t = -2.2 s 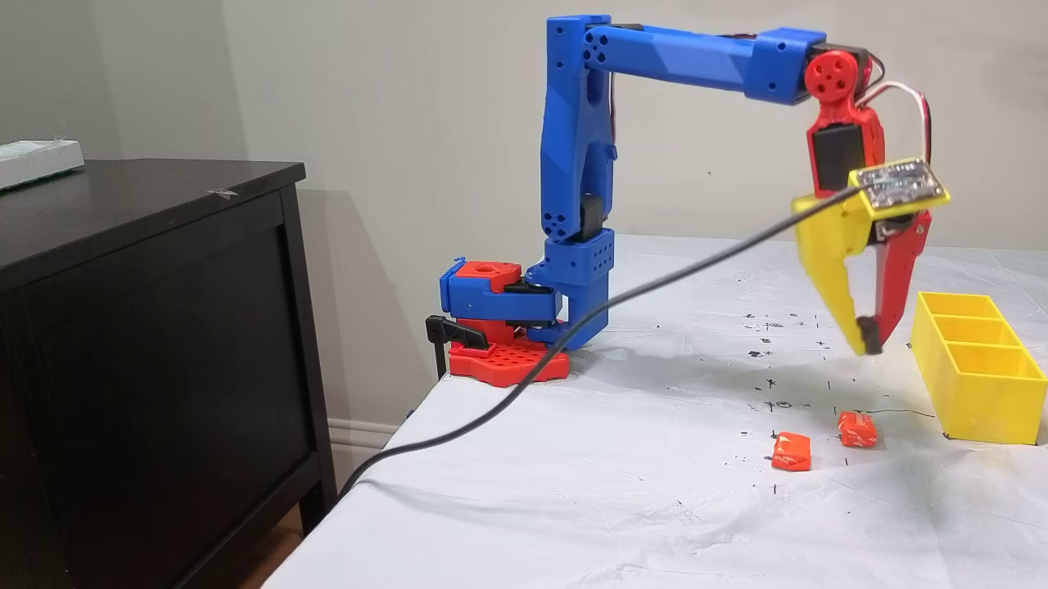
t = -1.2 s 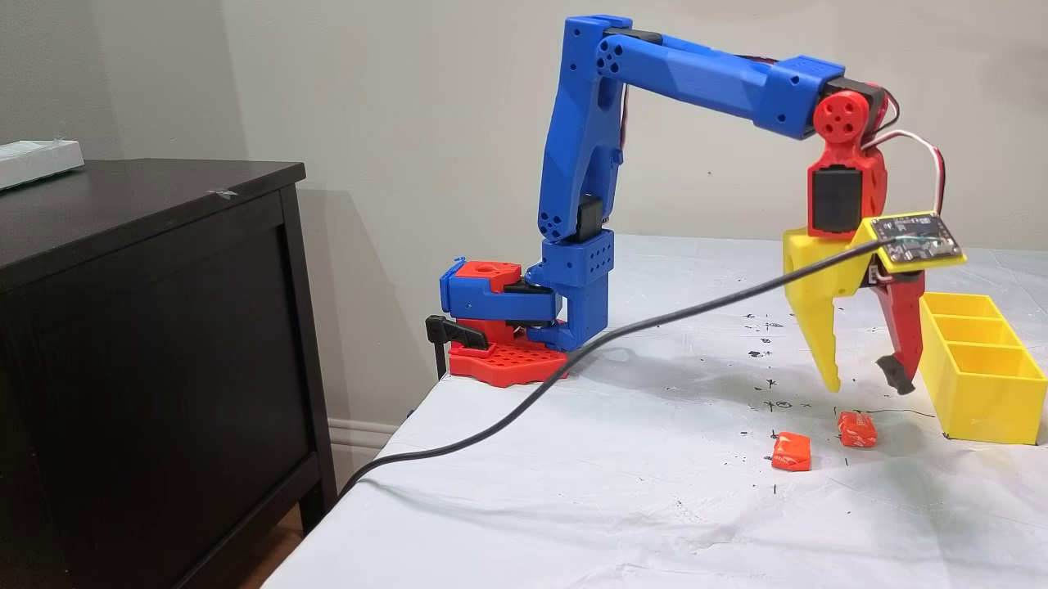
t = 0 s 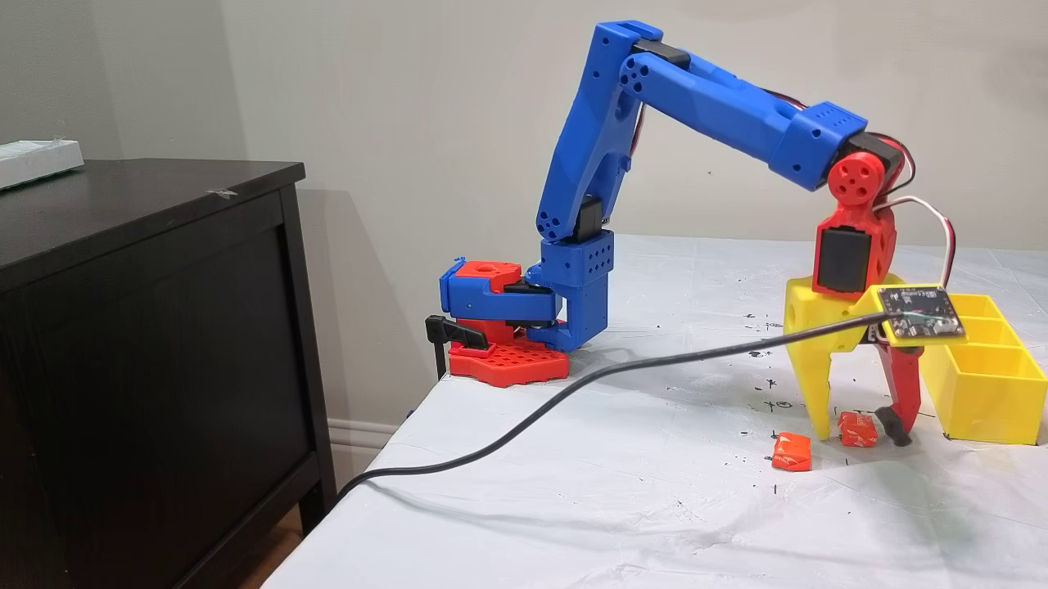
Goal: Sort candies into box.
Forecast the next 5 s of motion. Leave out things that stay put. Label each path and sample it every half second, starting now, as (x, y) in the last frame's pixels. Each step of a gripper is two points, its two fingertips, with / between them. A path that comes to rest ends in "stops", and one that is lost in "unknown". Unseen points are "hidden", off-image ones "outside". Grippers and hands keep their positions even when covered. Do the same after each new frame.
orange wrapped candy: (856, 429) (856, 430) (865, 410) (906, 309) (937, 254) (961, 283) (962, 297) (973, 294) hidden hidden hidden
yellow and red gripper: (824, 438)/(902, 443) (832, 441)/(883, 444) (845, 422)/(881, 424) (889, 326)/(928, 317) (925, 272)/(961, 259) (950, 296)/(986, 286) (949, 314)/(987, 303) (958, 308)/(994, 299) (952, 304)/(978, 297) (946, 300)/(963, 295) (899, 320)/(913, 317)

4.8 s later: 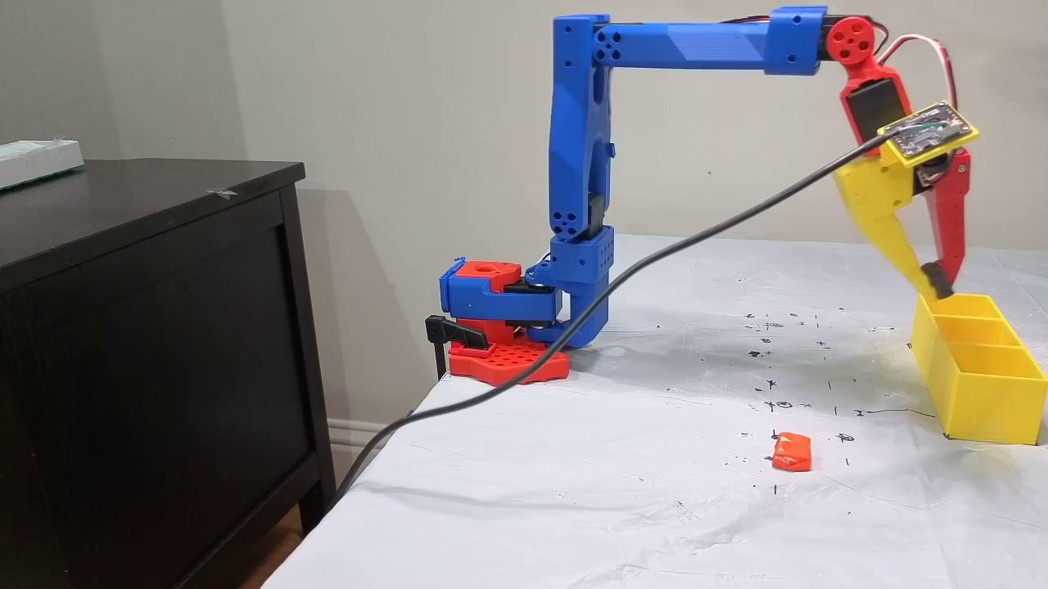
orange wrapped candy: (791, 452) (791, 452) (791, 452) (791, 452) (791, 452) (791, 452) (812, 437) (863, 399) (914, 362) (946, 342) (966, 334)
yellow and red gripper: (933, 299)/(946, 296) (848, 350)/(863, 349) (768, 403)/(782, 403) (757, 422)/(786, 426) (763, 432)/(845, 435) (768, 448)/(863, 451) (791, 445)/(880, 446) (845, 411)/(914, 407) (899, 377)/(948, 367) (931, 358)/(972, 346) (950, 349)/(991, 338)

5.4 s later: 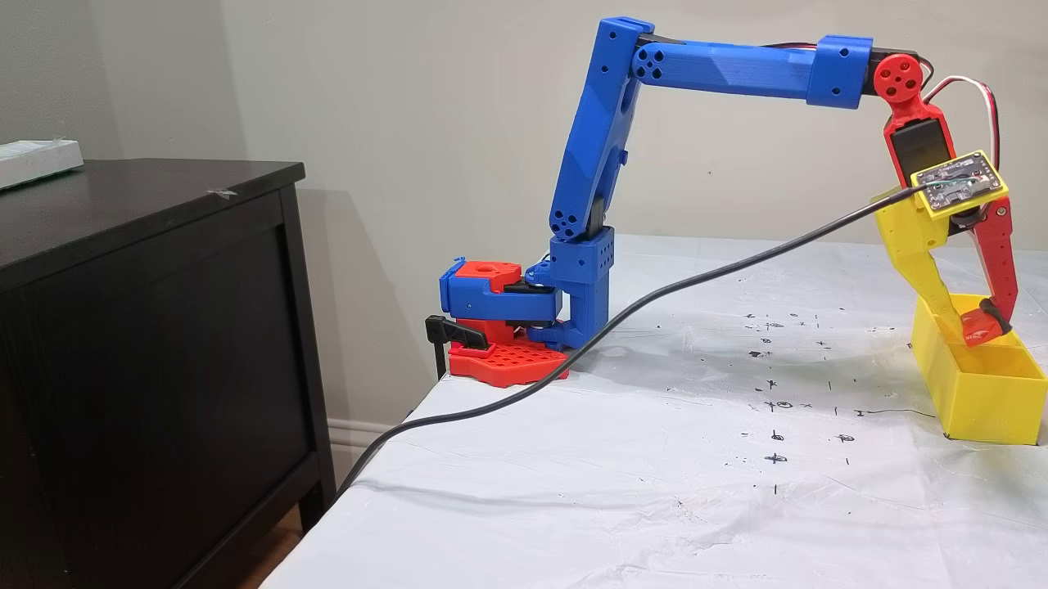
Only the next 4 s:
yellow and red gripper: (964, 342)/(1005, 330) (959, 340)/(993, 331) (954, 338)/(980, 332) (917, 319)/(935, 314) (820, 307)/(830, 302) (739, 336)/(748, 331) (727, 350)/(735, 345) (734, 350)/(742, 346) (741, 350)/(749, 347)

